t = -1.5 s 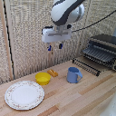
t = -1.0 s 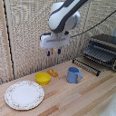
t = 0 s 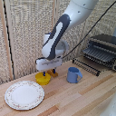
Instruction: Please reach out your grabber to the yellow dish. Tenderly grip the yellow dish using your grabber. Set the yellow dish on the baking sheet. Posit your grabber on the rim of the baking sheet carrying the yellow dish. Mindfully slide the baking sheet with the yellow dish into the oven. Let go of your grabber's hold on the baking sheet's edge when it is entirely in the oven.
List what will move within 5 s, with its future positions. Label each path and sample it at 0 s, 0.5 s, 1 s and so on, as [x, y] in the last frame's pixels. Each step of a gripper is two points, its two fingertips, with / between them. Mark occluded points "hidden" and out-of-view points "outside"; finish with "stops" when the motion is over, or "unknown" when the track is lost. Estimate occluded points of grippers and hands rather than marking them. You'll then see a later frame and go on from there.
yellow dish: [43, 78] [42, 78] [41, 78] [41, 73] [42, 61] [47, 49] [56, 40] [67, 33] [77, 33] [87, 36] [93, 41]
gripper: [54, 73]/[45, 75] [52, 77]/[43, 79] [49, 78]/[46, 79] [48, 74]/[48, 74] [50, 61]/[49, 61] [53, 51]/[53, 51] [65, 39]/[64, 39] [74, 34]/[74, 34] [84, 34]/[84, 34] [95, 37]/[94, 37] [100, 44]/[100, 44]

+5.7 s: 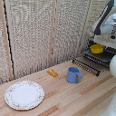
yellow dish: [97, 49] [96, 51] [96, 52] stops
gripper: [105, 50]/[105, 50] [105, 52]/[104, 52] [104, 54]/[101, 53] [106, 43]/[98, 40] [105, 38]/[95, 35] [108, 35]/[97, 35] [109, 33]/[98, 34] [110, 31]/[99, 33] [110, 29]/[98, 33] [107, 30]/[97, 35] [102, 34]/[93, 40]

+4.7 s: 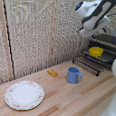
gripper: [105, 31]/[95, 37] [101, 35]/[93, 41] [101, 36]/[94, 43] [96, 39]/[90, 46] [89, 41]/[84, 49] [82, 45]/[79, 52] [84, 50]/[82, 58] [91, 51]/[89, 59] [90, 55]/[89, 59] [89, 56]/[88, 57] [89, 54]/[89, 55]

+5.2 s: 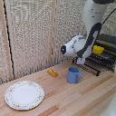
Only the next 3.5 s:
yellow dish: [97, 49] [97, 50] [98, 50] [101, 50] [104, 49] [105, 48] stops
grey ridged baking sheet: [102, 51] [102, 52] [103, 52] [105, 51] [108, 50] [109, 50] stops
gripper: [89, 53]/[89, 54] [89, 54]/[89, 54] [91, 54]/[90, 54] [94, 54]/[93, 54] [97, 53]/[97, 54] [99, 52]/[98, 53] [99, 50]/[97, 53] [99, 45]/[94, 51]

